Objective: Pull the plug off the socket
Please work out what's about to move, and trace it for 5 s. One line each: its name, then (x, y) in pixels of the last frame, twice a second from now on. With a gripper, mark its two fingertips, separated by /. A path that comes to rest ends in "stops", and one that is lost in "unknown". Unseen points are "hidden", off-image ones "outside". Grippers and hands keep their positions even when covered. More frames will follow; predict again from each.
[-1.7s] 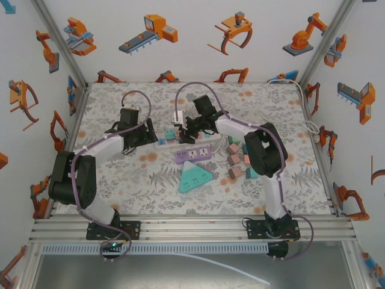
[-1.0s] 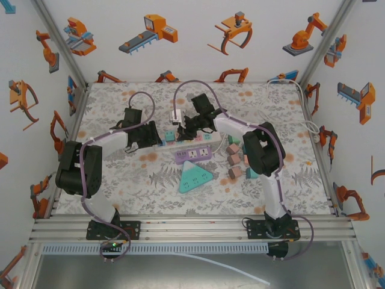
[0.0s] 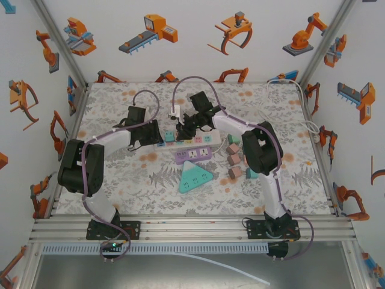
pink cube plug: (180, 135) (178, 130) (177, 125) (197, 113) (222, 143) (227, 159) (233, 175) (235, 183) (236, 185) stops
robot's left gripper: (153, 134)/(161, 133) (154, 133)/(161, 132) (153, 132)/(161, 131) (152, 127)/(161, 126) (167, 124)/(174, 131) (184, 145)/(189, 163) (186, 149)/(190, 169) (185, 149)/(190, 169) (184, 148)/(189, 168) (183, 147)/(189, 166) (170, 131)/(184, 146)
robot's right gripper: (171, 135)/(172, 129) (171, 133)/(171, 128) (169, 122)/(169, 117) (193, 102)/(198, 100) (228, 130)/(233, 132) (246, 160)/(249, 164) (244, 171)/(246, 175) (243, 173)/(246, 178) (243, 172)/(248, 181) (245, 164)/(252, 172) (225, 132)/(241, 129)

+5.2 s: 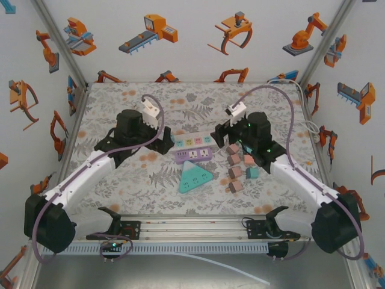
teal cube plug: (170, 139) (170, 139) (170, 139) (170, 139) (170, 139) (170, 139) (179, 135) (192, 131) (204, 126) (218, 141) (232, 160)
robot's left gripper: (158, 125)/(175, 134) (131, 127)/(149, 122) (137, 135)/(150, 129) (145, 138)/(154, 134) (152, 138)/(159, 135) (152, 138)/(159, 135) (152, 138)/(159, 135) (148, 124)/(157, 122) (175, 131)/(182, 142) (200, 160)/(200, 185) (205, 163)/(205, 187)
robot's right gripper: (212, 125)/(226, 115) (186, 127)/(190, 109) (169, 141)/(167, 126) (165, 141)/(164, 131) (163, 140)/(163, 134) (162, 139)/(162, 133) (161, 136)/(161, 130) (166, 121)/(167, 115) (200, 110)/(205, 109) (238, 134)/(243, 136) (254, 166)/(259, 169)

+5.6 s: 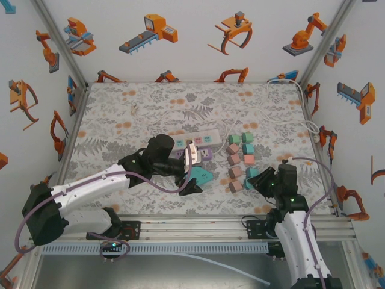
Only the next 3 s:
robot's left gripper: (206, 163)/(207, 186) (206, 163)/(207, 186) (203, 158)/(207, 181) (150, 125)/(170, 135) (104, 138)/(126, 135) (101, 141)/(123, 138) (105, 138)/(125, 135)
robot's right gripper: (257, 174)/(260, 178) (258, 175)/(264, 182) (266, 159)/(276, 167) (274, 136)/(292, 145) (265, 129)/(286, 134) (259, 130)/(280, 132) (260, 136)/(280, 139)

